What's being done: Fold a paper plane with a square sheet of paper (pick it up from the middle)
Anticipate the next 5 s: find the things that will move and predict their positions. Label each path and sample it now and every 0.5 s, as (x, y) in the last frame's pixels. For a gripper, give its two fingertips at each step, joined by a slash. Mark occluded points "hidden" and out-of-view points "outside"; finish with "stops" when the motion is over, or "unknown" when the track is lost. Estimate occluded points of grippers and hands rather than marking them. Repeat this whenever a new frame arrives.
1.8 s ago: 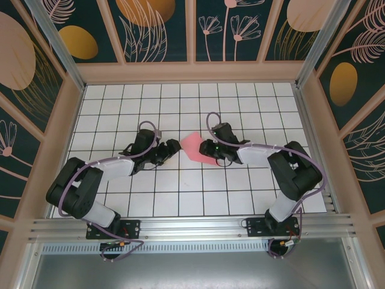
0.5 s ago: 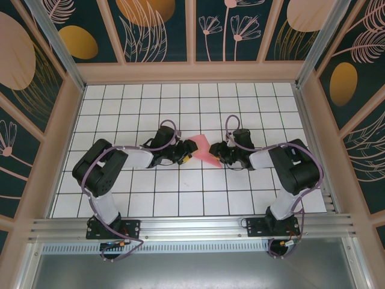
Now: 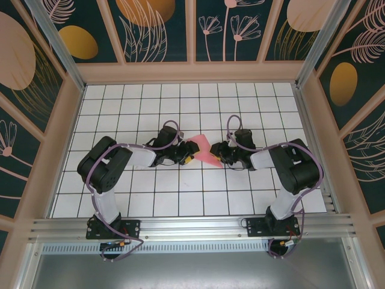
pink folded paper: (202, 150) (202, 150) (202, 149) (203, 149) (202, 148) (200, 147) (200, 147) (199, 147) (196, 147) (194, 149) (193, 149)
robot's left gripper: (194, 157)/(200, 151) (193, 157)/(199, 152) (198, 154)/(199, 153) (198, 154)/(199, 153) (197, 156)/(197, 156) (196, 153)/(196, 153) (196, 152)/(196, 152) (194, 151)/(195, 150) (181, 140)/(186, 135) (181, 150)/(184, 147) (185, 150)/(188, 148)
robot's right gripper: (210, 150)/(213, 153) (210, 150)/(213, 153) (208, 147)/(213, 152) (206, 141)/(217, 139) (205, 159)/(215, 150) (202, 162)/(208, 154) (201, 157)/(206, 152) (203, 153)/(204, 152) (203, 153)/(204, 152) (198, 153)/(199, 153) (197, 153)/(198, 153)

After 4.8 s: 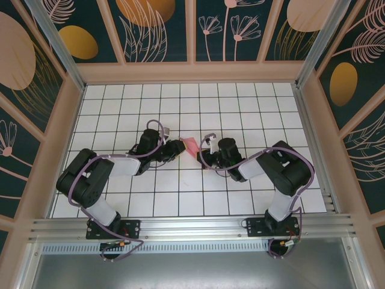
robot's left gripper: (184, 150)/(187, 147) (188, 151)/(190, 149) (190, 151)/(192, 148) (191, 152)/(193, 150) (193, 151)/(196, 148) (195, 152)/(197, 150) (194, 153)/(196, 151) (193, 153)/(196, 152) (193, 154)/(196, 152) (194, 152)/(196, 150) (195, 155)/(197, 153)
robot's right gripper: (196, 153)/(197, 153) (200, 151)/(200, 151) (200, 153)/(200, 153) (200, 154)/(200, 154) (200, 156)/(200, 157) (199, 156)/(199, 156) (199, 157)/(200, 157) stops

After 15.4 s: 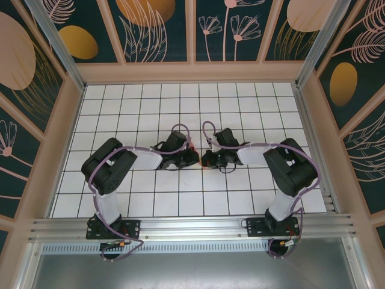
robot's left gripper: (197, 160)/(198, 159) (185, 150)/(187, 149) (191, 146)/(194, 145) (190, 152)/(193, 151) (188, 152)/(191, 150) (182, 148)/(185, 146) (175, 143)/(179, 142) (171, 141)/(174, 139) (162, 137)/(168, 134) (161, 137)/(173, 132) (176, 147)/(192, 142)
robot's right gripper: (202, 164)/(203, 164) (202, 164)/(203, 164) (202, 164)/(203, 164) (202, 164)/(203, 164) (203, 164)/(203, 164) (203, 165)/(203, 165) (203, 165)/(203, 165) (203, 165)/(203, 165) (202, 163)/(203, 163) (204, 143)/(215, 144) (226, 146)/(239, 149)

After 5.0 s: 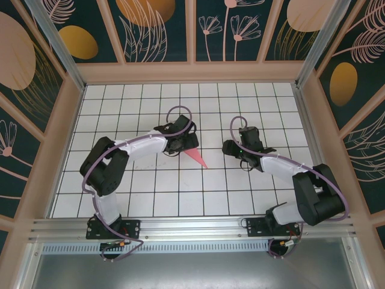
pink folded paper: (190, 149) (190, 149) (189, 150) (189, 150) (188, 150) (188, 150) (188, 150) (188, 149) (187, 149) (187, 149) (190, 141)
robot's left gripper: (177, 147)/(193, 142) (179, 148)/(194, 145) (180, 148)/(191, 145) (181, 148)/(191, 146) (182, 146)/(189, 145) (183, 145)/(186, 144) (182, 148)/(186, 147) (171, 146)/(180, 142) (151, 148)/(162, 142) (149, 149)/(160, 143) (145, 150)/(163, 140)
robot's right gripper: (226, 146)/(239, 149) (228, 146)/(240, 149) (227, 148)/(239, 151) (227, 149)/(239, 152) (227, 149)/(239, 152) (227, 149)/(239, 152) (227, 149)/(239, 152) (206, 149)/(215, 150) (189, 145)/(195, 146) (187, 145)/(189, 145) (195, 134)/(195, 134)

